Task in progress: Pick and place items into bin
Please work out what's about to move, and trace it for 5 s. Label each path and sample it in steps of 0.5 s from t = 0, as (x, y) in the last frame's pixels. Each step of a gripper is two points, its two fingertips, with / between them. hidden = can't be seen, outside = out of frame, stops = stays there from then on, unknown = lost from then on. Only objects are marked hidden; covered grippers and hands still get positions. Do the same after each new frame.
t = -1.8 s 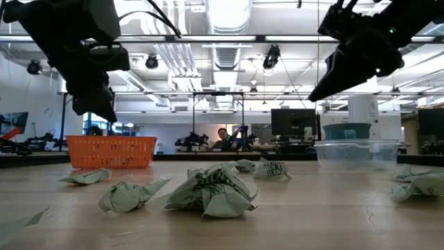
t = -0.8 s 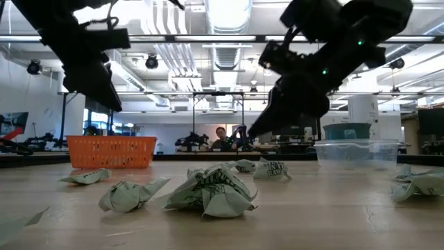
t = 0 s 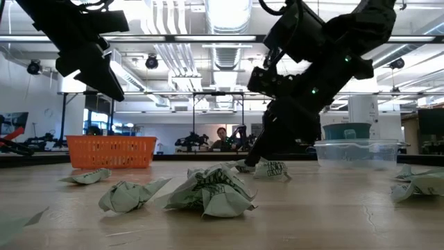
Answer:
small crumpled paper: (245, 166) (244, 166) (244, 165) (243, 162) (264, 130) (296, 137) (327, 145) (352, 151) (352, 153) (352, 156) (352, 158)
robot's left gripper: (122, 94)/(122, 98) (122, 94)/(122, 98) (122, 94)/(122, 98) (122, 94)/(122, 98) (124, 94)/(124, 98) (126, 94)/(126, 99) (126, 95)/(126, 99) (143, 88)/(143, 91) (180, 73)/(180, 74) (215, 111)/(217, 113) (228, 142)/(231, 147)
robot's right gripper: (247, 164)/(248, 159) (249, 172)/(250, 168) (250, 171)/(251, 168) (254, 167)/(254, 167) (275, 130)/(275, 130) (330, 118)/(330, 118) (349, 131)/(349, 131) (358, 133)/(360, 129) (345, 110)/(348, 108) (337, 101)/(338, 100) (336, 101)/(338, 100)

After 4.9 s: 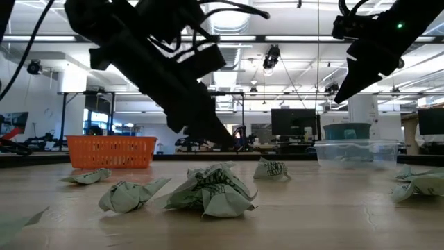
pale crumpled paper scrap: (219, 168) (219, 168) (219, 168) (219, 168) (219, 168) (217, 169) (219, 166) (218, 145) (195, 114) (152, 96) (127, 110)
robot's left gripper: (228, 140)/(232, 145) (226, 147)/(230, 153) (219, 153)/(226, 159) (218, 158)/(224, 163) (210, 165)/(214, 171) (208, 169)/(210, 173) (208, 170)/(209, 171) (216, 157)/(216, 157) (192, 109)/(192, 109) (137, 100)/(137, 100) (116, 113)/(116, 113)

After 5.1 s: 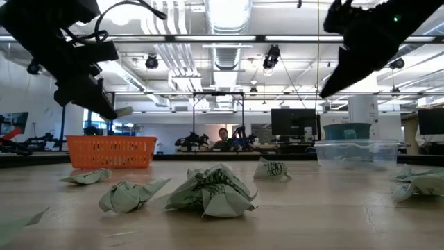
crumpled paper with bold print: (271, 169) (271, 169) (271, 169) (271, 169) (269, 169) (266, 169) (280, 147) (329, 121) (349, 125) (356, 154) (358, 162)
robot's left gripper: (115, 114)/(115, 115) (115, 117)/(115, 121) (115, 119)/(115, 123) (116, 119)/(116, 123) (116, 119)/(116, 123) (116, 119)/(116, 122) (116, 119)/(116, 123) (116, 118)/(116, 122) (124, 113)/(123, 117) (128, 115)/(127, 118) (124, 121)/(119, 120)
robot's right gripper: (321, 97)/(322, 97) (301, 86)/(299, 87) (278, 142)/(274, 141) (279, 159)/(268, 158) (269, 171)/(261, 168) (267, 170)/(265, 170) (280, 147)/(280, 147) (331, 117)/(331, 117) (348, 124)/(348, 124) (352, 129)/(353, 126) (349, 125)/(350, 121)

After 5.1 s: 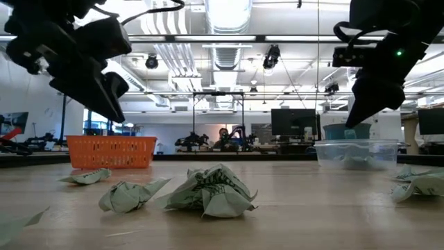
flat crumpled printed paper: (87, 177) (87, 177) (87, 177) (86, 176) (89, 173) (118, 155) (121, 139) (117, 125) (113, 112) hidden hidden
robot's left gripper: (122, 121)/(116, 119) (118, 154)/(111, 153) (109, 167)/(100, 167) (110, 179)/(101, 179) (106, 179)/(104, 179) (129, 157)/(129, 157) (151, 101)/(151, 101) (119, 99)/(119, 99) (115, 106)/(115, 106) (113, 104)/(115, 108) (112, 107)/(113, 112)
robot's right gripper: (348, 125)/(349, 121) (343, 124)/(343, 122) (343, 124)/(342, 122) (342, 123)/(341, 122) (342, 123)/(341, 121) (342, 123)/(341, 122) (341, 123)/(341, 121) (340, 122)/(339, 121) (339, 122)/(339, 121) (337, 121)/(337, 120) (344, 123)/(342, 123)

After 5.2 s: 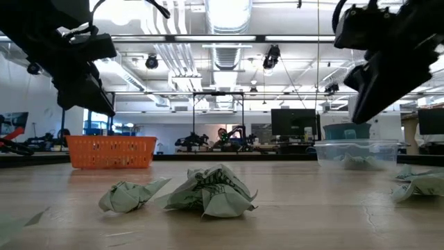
loosely crumpled paper: (420, 174) (420, 174) (420, 174) (418, 174) (415, 174) (412, 174) (409, 175) (409, 174) (407, 168) (384, 168) (368, 169)
robot's right gripper: (360, 122)/(357, 123) (426, 128)/(421, 131) (428, 156)/(424, 157) (425, 157)/(417, 160) (414, 174)/(406, 176) (403, 170)/(395, 174) (392, 177)/(384, 179) (396, 180)/(392, 180) (386, 167)/(386, 167) (363, 149)/(363, 149) (342, 124)/(342, 124)

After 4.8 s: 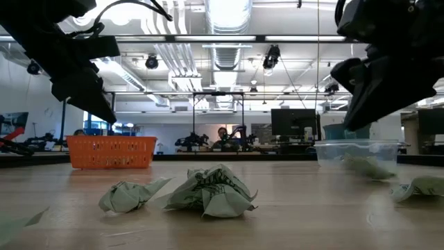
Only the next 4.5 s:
loosely crumpled paper: (370, 168) (366, 170) (363, 172) (360, 172) (357, 167) (353, 153) (350, 115) (355, 111) (357, 116) (363, 159)
robot's right gripper: (348, 130)/(348, 130) (359, 132)/(358, 132) (372, 170)/(352, 165) (363, 184)/(343, 175) (355, 175)/(352, 174) (342, 157)/(342, 157) (345, 109)/(345, 109) (348, 109)/(348, 109) (351, 116)/(351, 116) (358, 121)/(360, 118)

